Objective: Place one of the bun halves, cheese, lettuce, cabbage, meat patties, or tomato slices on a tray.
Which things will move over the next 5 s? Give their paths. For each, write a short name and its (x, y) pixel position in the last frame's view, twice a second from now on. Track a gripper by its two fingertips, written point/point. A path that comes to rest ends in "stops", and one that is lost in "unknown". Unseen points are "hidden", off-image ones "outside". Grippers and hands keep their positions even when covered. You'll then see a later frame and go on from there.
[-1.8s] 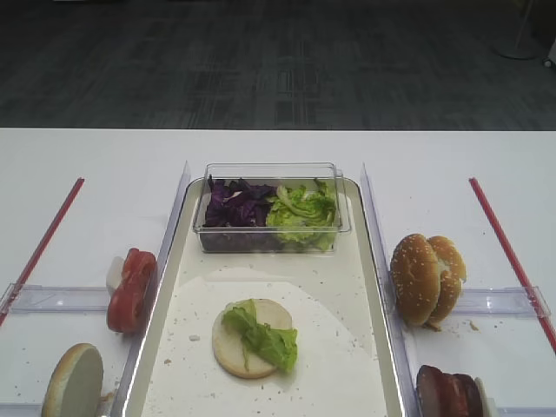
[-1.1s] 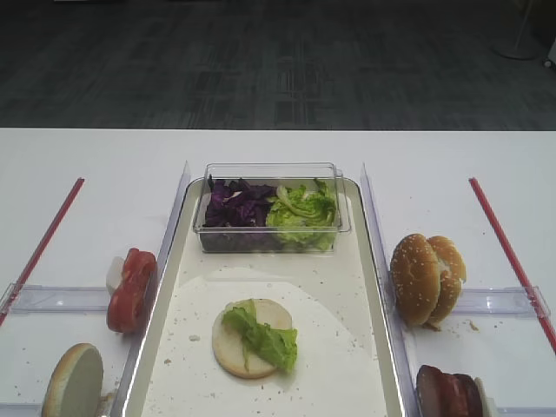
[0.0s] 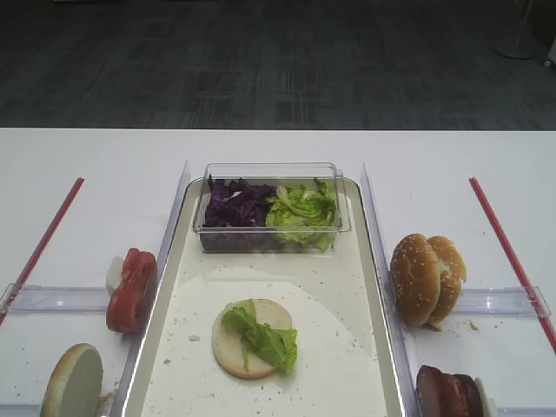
robot's left gripper: outside outside outside/(46, 246) (6, 266)/(59, 259) (32, 268)/(83, 265) (86, 265)/(132, 267) (119, 269)/(168, 271) (121, 280)/(166, 282) (128, 285)/(171, 286) (133, 281)/(176, 281) (138, 286)/(179, 286)

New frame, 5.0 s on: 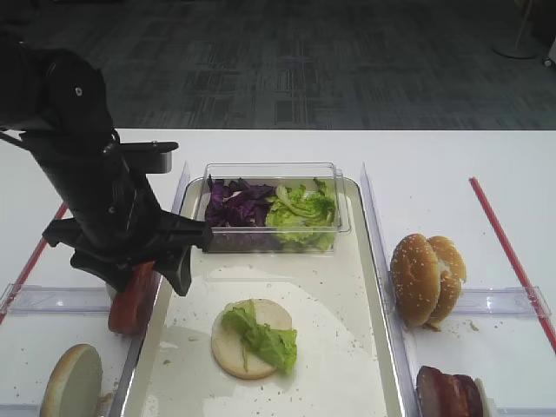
red tomato slice: (136, 294) (136, 292) (137, 296) (138, 291) (138, 285) (139, 275) (142, 249) (145, 238) (184, 237) (233, 239) (259, 234)
robot's left gripper: (138, 286)/(179, 286) (138, 284)/(170, 286) (139, 292)/(162, 294) (139, 291)/(151, 292) (141, 291)/(143, 291) (143, 269)/(144, 269) (143, 243)/(144, 244) (147, 228)/(149, 228) (169, 235)/(170, 235) (230, 236)/(231, 236) (263, 227)/(264, 227)

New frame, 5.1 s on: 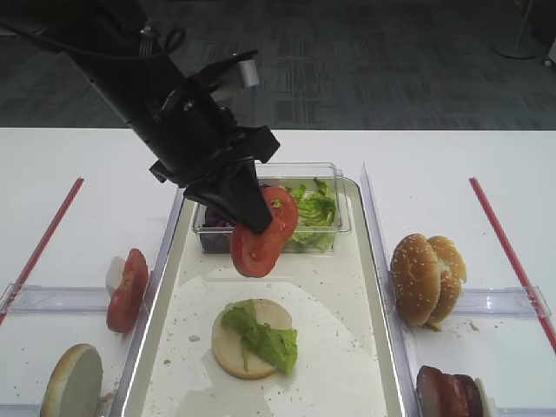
red tomato slice: (264, 232) (244, 249) (251, 281) (256, 304) (261, 315) (260, 333) (259, 340) (259, 340) (257, 329) (252, 329) (250, 332)
robot's left gripper: (263, 228)/(264, 228) (245, 246)/(246, 246) (248, 296)/(249, 296) (254, 292)/(255, 291) (262, 305)/(263, 305) (258, 327)/(259, 327) (256, 333)/(256, 333) (255, 334)/(256, 333) (254, 321)/(263, 314) (232, 304)/(247, 291) (224, 303)/(244, 285)

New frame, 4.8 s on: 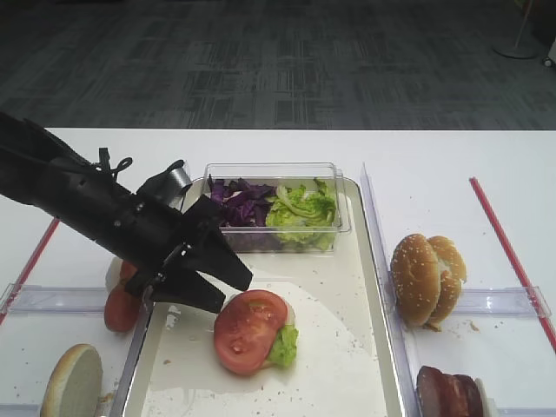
robot's left gripper: (226, 304)/(246, 287) (224, 303)/(244, 285) (224, 289)/(249, 267) (232, 208)/(257, 185) (232, 189)/(257, 167) (166, 206)/(199, 196) (71, 197)/(112, 202) (37, 192)/(81, 202) outside/(22, 191) outside/(33, 194) outside/(9, 203)

